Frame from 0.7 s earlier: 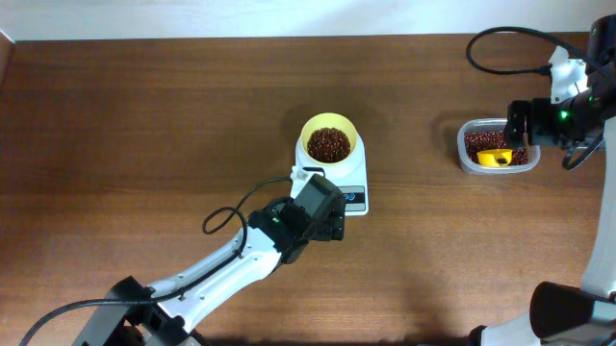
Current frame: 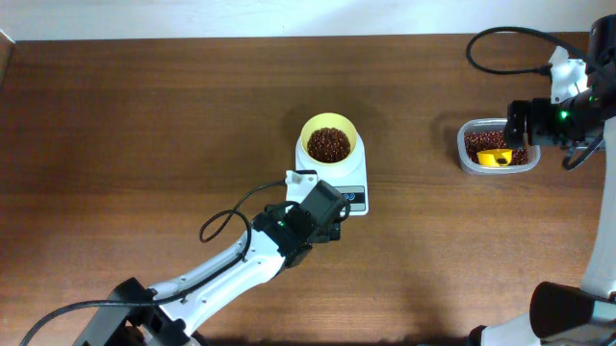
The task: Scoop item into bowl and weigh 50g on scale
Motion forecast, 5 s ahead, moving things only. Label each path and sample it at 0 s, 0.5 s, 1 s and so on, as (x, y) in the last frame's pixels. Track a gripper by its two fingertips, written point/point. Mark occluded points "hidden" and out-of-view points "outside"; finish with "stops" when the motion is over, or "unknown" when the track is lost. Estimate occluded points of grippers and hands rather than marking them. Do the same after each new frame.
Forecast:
robot's left gripper: (288, 215)/(332, 214) (291, 210)/(335, 211) (262, 190)/(307, 195) (192, 188)/(239, 194) (187, 212)/(232, 214) stops

